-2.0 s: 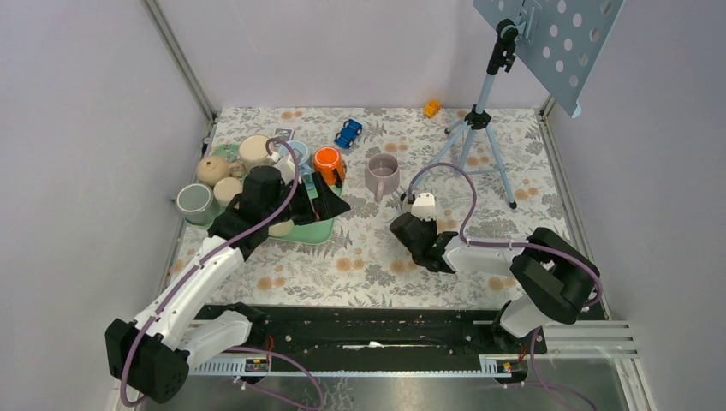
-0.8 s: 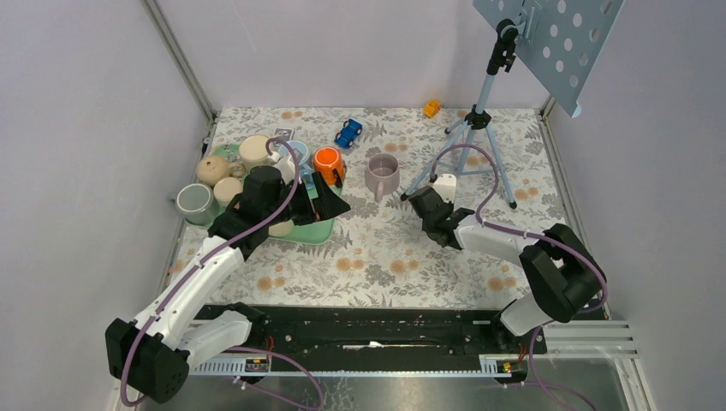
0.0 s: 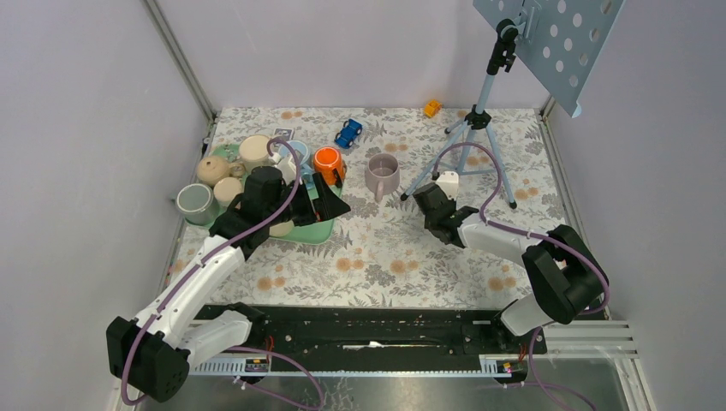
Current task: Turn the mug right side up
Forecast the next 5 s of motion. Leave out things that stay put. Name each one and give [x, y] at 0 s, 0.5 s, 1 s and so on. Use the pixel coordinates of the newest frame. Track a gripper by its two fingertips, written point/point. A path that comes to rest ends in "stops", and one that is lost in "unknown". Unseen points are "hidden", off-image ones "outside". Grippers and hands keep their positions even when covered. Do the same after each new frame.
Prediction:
orange mug: [329, 166] [329, 166] [329, 166] [329, 166] [329, 166] [329, 166] [329, 166] [329, 166] [329, 166] [336, 156] [346, 143]
robot's left gripper: [326, 213]/[349, 207] [326, 213]/[349, 207] [314, 213]/[341, 205] [284, 205]/[313, 189] [304, 186]/[328, 164] [323, 183]/[348, 170] [329, 177]/[342, 172] [332, 178]/[339, 175] [335, 177]/[338, 176] [338, 167]/[341, 166] [348, 156]/[351, 154]
robot's right gripper: [434, 218]/[442, 218] [426, 216]/[449, 218] [430, 207]/[463, 211] [430, 210]/[463, 213] [419, 210]/[451, 209] [427, 209]/[459, 208] [427, 211]/[460, 209] [426, 212]/[459, 210] [427, 214]/[460, 212] [424, 215]/[455, 214] [408, 209]/[436, 210]

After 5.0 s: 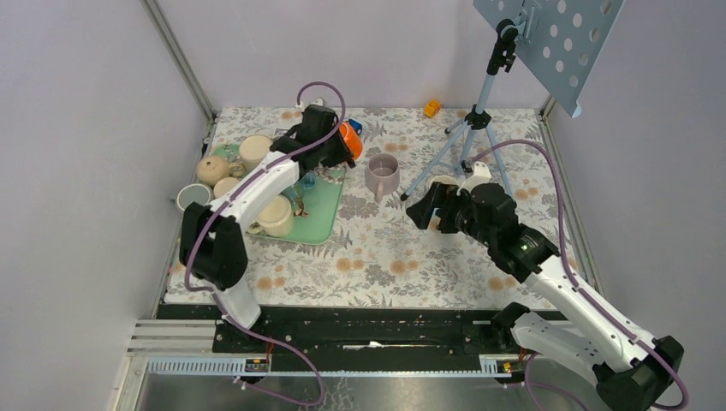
orange mug: [347, 142] [360, 142] [373, 142] [382, 142] [386, 141] [387, 141] [386, 143] [386, 148] [391, 158] [395, 175] [400, 196]
robot's left gripper: [348, 156]/[351, 154] [366, 155]/[368, 153] [375, 154]/[377, 152] [381, 153]/[383, 150] [386, 155]/[388, 153] [386, 155]/[387, 152] [384, 161]/[384, 158] [382, 170]/[384, 164] [381, 179]/[386, 168] [374, 194]/[385, 184] [362, 200]/[377, 191]
robot's right gripper: [408, 209]/[435, 210] [388, 195]/[408, 198] [386, 183]/[398, 193] [387, 169]/[390, 182] [389, 160]/[387, 171] [388, 156]/[384, 164] [384, 161]/[382, 165] [386, 166]/[386, 170] [394, 174]/[396, 177] [398, 187]/[402, 189] [405, 208]/[409, 209]

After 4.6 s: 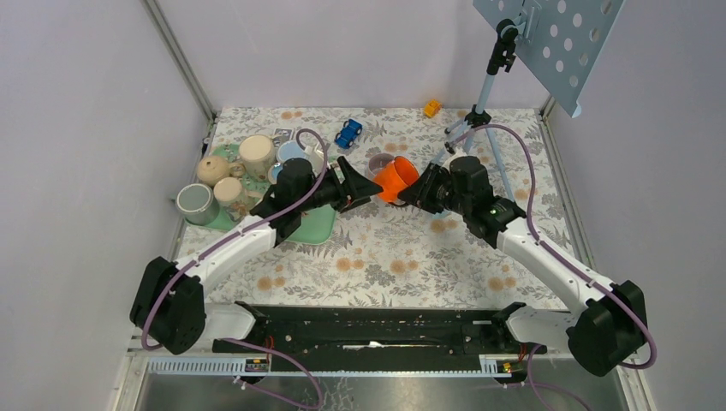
orange mug: [396, 181] [402, 202] [425, 227] [446, 240] [461, 237] [467, 224] [469, 210] [471, 200] stops
robot's left gripper: [371, 197]/[382, 188] [359, 202]/[376, 194] [355, 205]/[375, 198] [355, 206]/[375, 200] [354, 206]/[374, 201] [352, 209]/[372, 203] [350, 211]/[371, 205] [350, 211]/[371, 206] [350, 211]/[371, 206] [349, 212]/[370, 207] [325, 207]/[352, 198]
robot's right gripper: [400, 194]/[404, 196] [408, 215]/[413, 216] [430, 237]/[435, 238] [448, 255]/[454, 256] [465, 248]/[470, 250] [467, 228]/[473, 230] [470, 217]/[475, 219] [466, 210]/[471, 212] [463, 209]/[473, 212] [462, 205]/[488, 214] [456, 205]/[487, 214]

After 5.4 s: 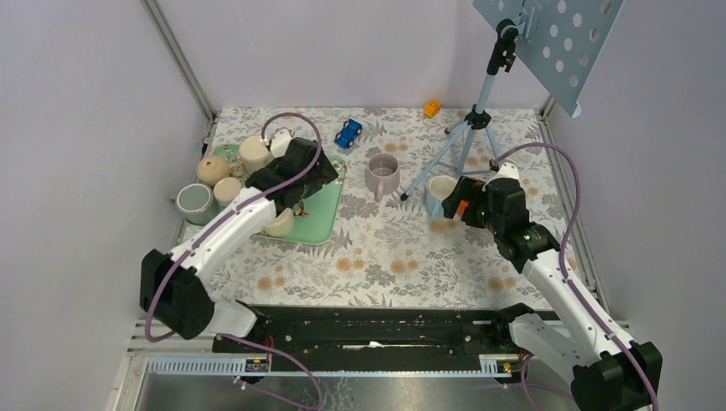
blue patterned mug with yellow inside: hidden hidden [306, 182] [306, 182] [306, 183] [304, 186] [303, 190] [306, 195] [319, 202] stops
robot's left gripper: [302, 190]/[330, 172] [304, 182]/[323, 157] [294, 187]/[308, 162] [293, 190]/[307, 164] [291, 193]/[302, 170] [295, 198]/[303, 182] [301, 198]/[308, 189] [306, 199]/[310, 195] [323, 211]/[330, 207] [317, 215]/[330, 206] [320, 208]/[327, 203]

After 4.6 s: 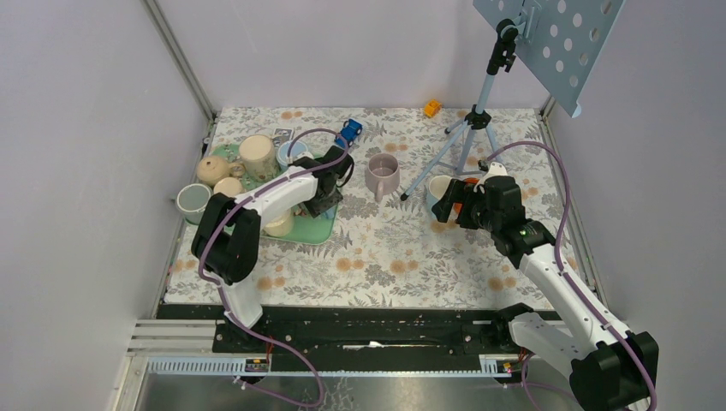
blue patterned mug with yellow inside: [324, 204] [324, 204] [324, 203] [324, 201] [324, 201] [325, 201] [336, 195] [349, 189] [364, 180] [374, 177] [378, 176]
robot's left gripper: [317, 213]/[329, 204] [321, 206]/[326, 203] [321, 207]/[326, 204] [322, 201]/[327, 198] [322, 201]/[330, 198] [323, 200]/[329, 198] [325, 192]/[331, 189] [342, 191]/[347, 187] [357, 187]/[361, 182] [365, 184]/[367, 179] [370, 188]/[372, 183]
robot's right gripper: [434, 208]/[462, 212] [434, 208]/[462, 212] [433, 208]/[462, 213] [433, 208]/[462, 213] [432, 209]/[460, 213] [430, 210]/[457, 214] [419, 207]/[442, 214] [397, 203]/[415, 212] [383, 197]/[395, 211] [383, 196]/[389, 210] [379, 189]/[382, 201]

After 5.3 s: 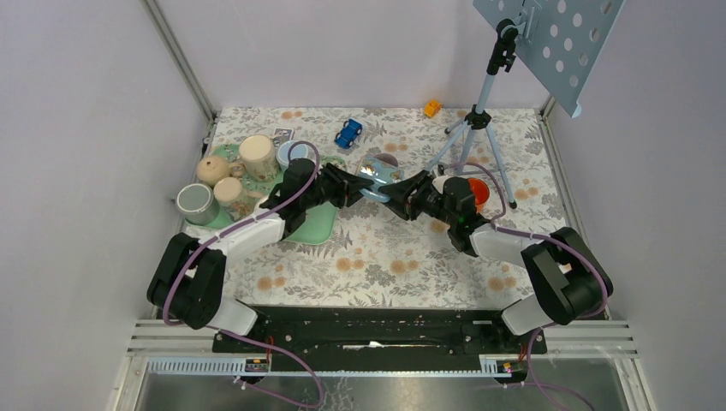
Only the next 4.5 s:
blue patterned mug with yellow inside: [379, 175] [378, 175] [377, 176] [376, 176] [375, 177] [379, 186] [383, 196] [387, 204] [391, 208] [391, 209]
robot's left gripper: [372, 187]/[373, 182] [372, 189]/[373, 183] [372, 193]/[373, 188] [376, 197]/[377, 192] [381, 212]/[384, 204] [378, 224]/[384, 216] [372, 228]/[380, 219] [359, 229]/[376, 216] [353, 226]/[374, 213] [343, 221]/[365, 208]
robot's right gripper: [379, 188]/[380, 198] [378, 187]/[379, 195] [378, 188]/[379, 194] [379, 185]/[381, 189] [379, 193]/[384, 195] [384, 203]/[390, 203] [387, 209]/[393, 208] [392, 217]/[399, 215] [397, 224]/[404, 222] [401, 221]/[408, 219]

